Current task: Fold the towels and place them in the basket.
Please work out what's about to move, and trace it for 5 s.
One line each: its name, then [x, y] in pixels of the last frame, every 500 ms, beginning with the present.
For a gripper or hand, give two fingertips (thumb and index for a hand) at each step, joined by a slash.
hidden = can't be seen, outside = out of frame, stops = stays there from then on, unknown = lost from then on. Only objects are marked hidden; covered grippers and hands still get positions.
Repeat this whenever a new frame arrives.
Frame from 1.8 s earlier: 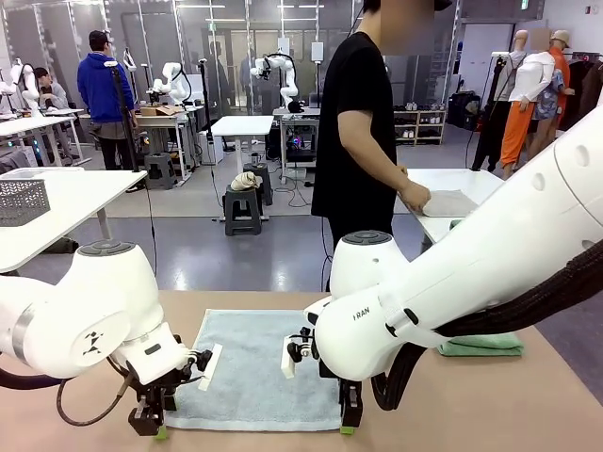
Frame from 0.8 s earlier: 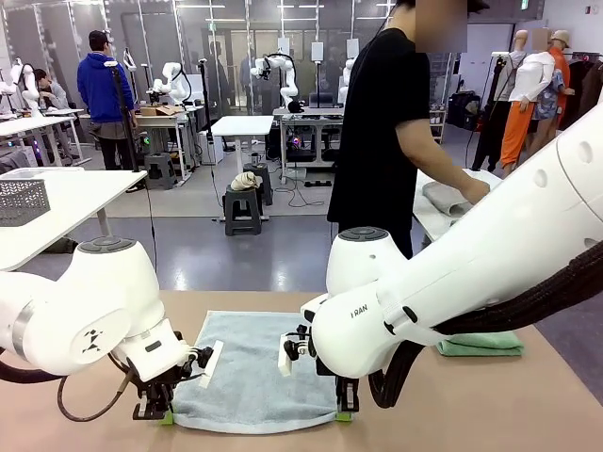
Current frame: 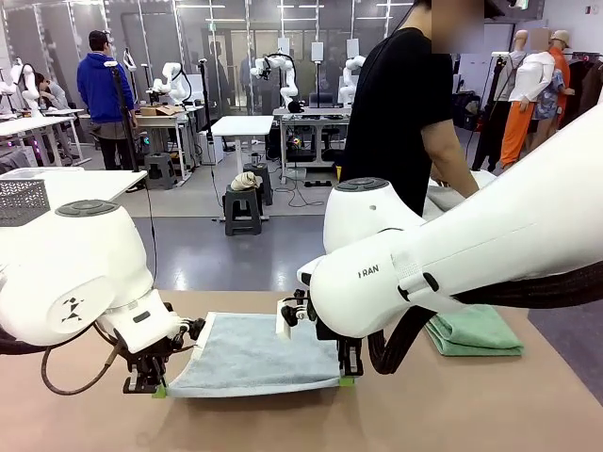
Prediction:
light blue towel: [264, 355] [264, 356] [269, 353] [273, 348] [277, 343] stops
gray towel: [452, 201] [452, 201] hidden hidden hidden hidden hidden hidden [449, 201] [436, 201] [441, 204]
hand on the left: outside outside outside outside outside outside outside outside [458, 201]/[452, 208] [444, 201]/[437, 209] [456, 204]/[458, 214]
hand on the right: [440, 180]/[444, 186] outside outside [432, 149]/[428, 159] outside outside outside outside outside outside outside
robot's left gripper: [162, 397]/[164, 394] [162, 399]/[164, 395] [170, 378]/[171, 375] [202, 337]/[204, 334] [208, 316]/[209, 313] [214, 316]/[215, 314] [212, 315]/[213, 312] [213, 314]/[217, 299] [206, 295]/[210, 277] [153, 260]/[162, 244] [107, 280]/[121, 258]
robot's right gripper: [345, 384]/[345, 387] [345, 388]/[345, 390] [343, 364]/[343, 365] [344, 336]/[345, 338] [349, 327]/[349, 328] [345, 323]/[345, 325] [345, 322]/[345, 324] [342, 311]/[344, 322] [339, 290]/[340, 300] [343, 281]/[339, 286] [340, 286]/[333, 294]

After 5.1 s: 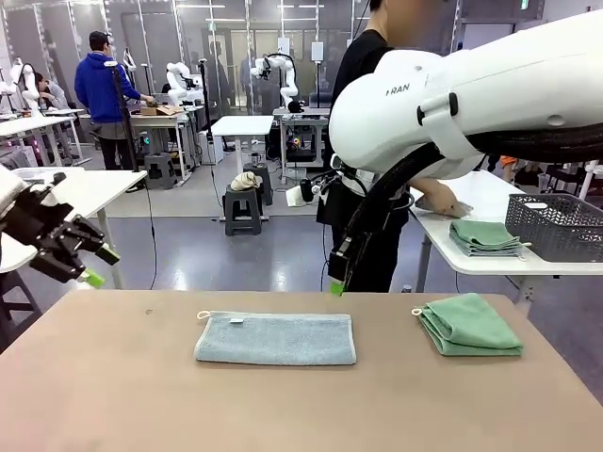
gray towel: [444, 205] hidden [496, 220] [491, 231] [486, 231] [486, 231] [486, 231] hidden hidden hidden hidden
hand on the left: [460, 205]/[464, 215] outside [513, 218]/[504, 229] [510, 234]/[503, 248] [501, 242]/[504, 255] outside outside outside outside outside outside
robot's left gripper: [101, 287]/[118, 262] [96, 296]/[116, 269] [100, 298]/[118, 272] [101, 300]/[119, 274] [105, 300]/[123, 275] [107, 298]/[125, 277] stops
robot's right gripper: [341, 287]/[331, 297] [355, 300]/[323, 304] [355, 319]/[321, 310] [354, 313]/[321, 304] [361, 316]/[328, 307] [365, 327]/[334, 319] [362, 337]/[333, 330] [361, 337]/[332, 331] [359, 339]/[331, 335] [355, 345]/[331, 342] [343, 344]/[340, 343]

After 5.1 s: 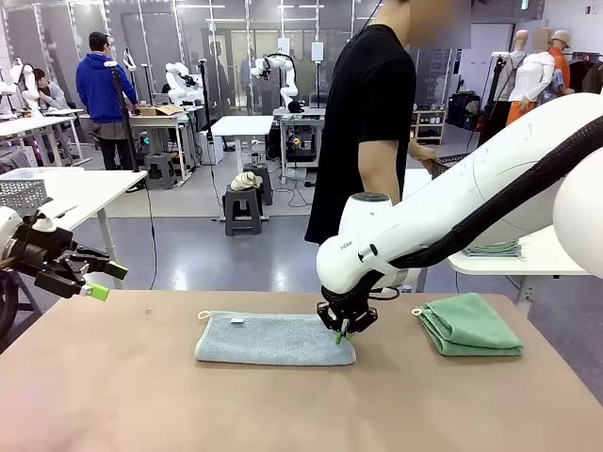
light blue towel: [276, 339] [280, 340] [315, 343] [302, 341] [291, 338] [281, 336] [277, 339] stops
small gray basket: [470, 178] [471, 189] [472, 190] hidden hidden hidden hidden hidden hidden hidden hidden
hand on the right: [441, 162]/[434, 173] [439, 169]/[432, 179] [453, 163]/[445, 170] outside outside outside outside outside outside outside outside
robot's right gripper: [341, 343]/[340, 343] [346, 343]/[344, 342] [380, 338]/[378, 338] [356, 310]/[354, 311] [293, 319]/[292, 320] [264, 314]/[263, 314] [256, 328]/[245, 328] [264, 323]/[233, 322] [299, 312]/[264, 309] [331, 323]/[298, 318] [334, 330]/[301, 323]

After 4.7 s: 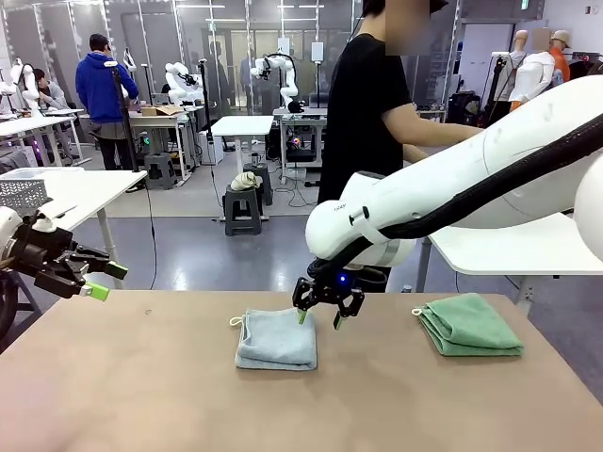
light blue towel: [277, 340] [277, 340] [277, 340] [277, 340] [277, 340] [277, 340] [277, 340] [277, 340] [278, 340] [279, 340] [301, 329]
robot's right gripper: [333, 329]/[300, 322] [334, 329]/[300, 323] [334, 329]/[300, 323] [333, 329]/[300, 323] [327, 329]/[294, 322] [323, 334]/[291, 326] [319, 337]/[295, 331] [309, 336]/[304, 335] [307, 336]/[304, 335] [307, 335]/[305, 335] [312, 322]/[310, 321]

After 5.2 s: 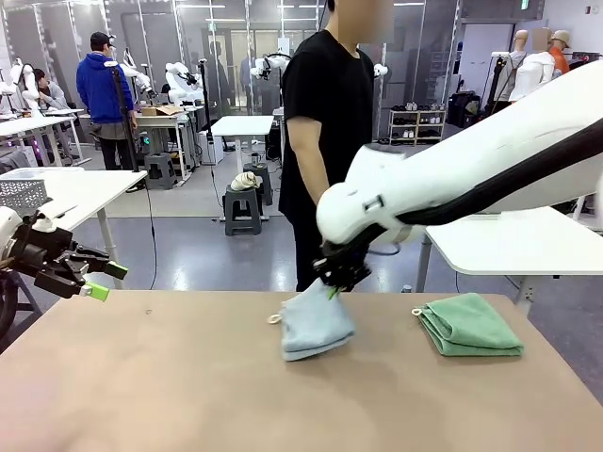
light blue towel: [316, 322] [384, 309] [429, 294] [440, 291] [446, 290] [454, 298] [462, 308] [467, 314] [468, 316] stops
hand on the left: outside [344, 239]/[337, 243] [310, 240]/[304, 243] [302, 244]/[296, 246] [292, 249]/[286, 251] [278, 254]/[273, 257] [266, 258]/[261, 261] [260, 263]/[254, 266] [271, 262]/[264, 266] [295, 261]/[289, 265] [318, 265]/[312, 268]
hand on the right: outside outside [382, 224]/[381, 230] [378, 227]/[377, 233] [371, 231]/[370, 237] [362, 237]/[362, 243] [352, 243]/[353, 247] [349, 246]/[350, 250] [361, 251]/[362, 257] [384, 260]/[384, 266] [402, 265]/[402, 270]
robot's right gripper: [330, 300]/[328, 300] [390, 276]/[388, 276] [441, 258]/[439, 258] [451, 258]/[448, 258] [450, 256]/[448, 256] [466, 268]/[463, 268] [472, 283]/[469, 283] [487, 295]/[477, 293] [498, 287]/[472, 281] [533, 245]/[496, 242] [576, 166]/[524, 162]

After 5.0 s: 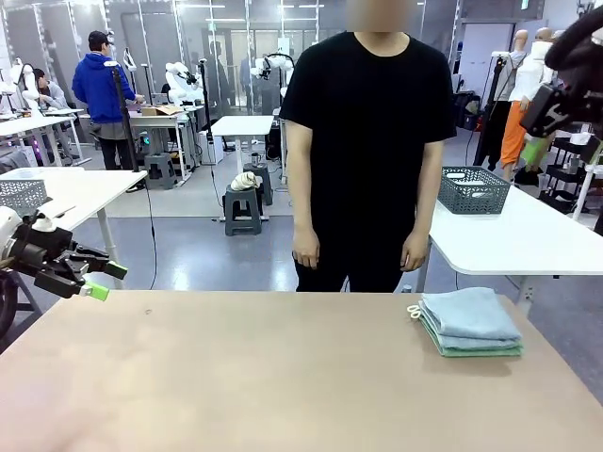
light blue towel: [469, 318] [469, 318] [469, 318] [469, 318] [469, 317] [465, 311] [450, 281] [422, 224] [431, 186] [458, 176] [473, 182]
green towel: [470, 327] [470, 327] [470, 327] [470, 327] [470, 326] [467, 324] [456, 293] [433, 234] [437, 196] [459, 187] [472, 193]
hand on the left: [318, 265]/[312, 268] [301, 266]/[296, 269] [279, 269]/[273, 274] [275, 268]/[270, 274] [297, 261]/[292, 267] [299, 256]/[294, 262] [288, 264]/[284, 271] [286, 282]/[280, 288] [354, 267]/[347, 273] [393, 249]/[385, 255] [397, 245]/[387, 251]
hand on the right: [402, 265]/[402, 270] [396, 266]/[398, 271] [386, 263]/[388, 271] [413, 269]/[422, 281] [482, 289]/[504, 303] [480, 302]/[501, 304] [459, 269]/[478, 271] [429, 207]/[440, 207] [432, 173]/[430, 179] [454, 167]/[442, 174] [467, 176]/[454, 179]
robot's right gripper: [576, 166]/[524, 162] [558, 169]/[506, 164] stops

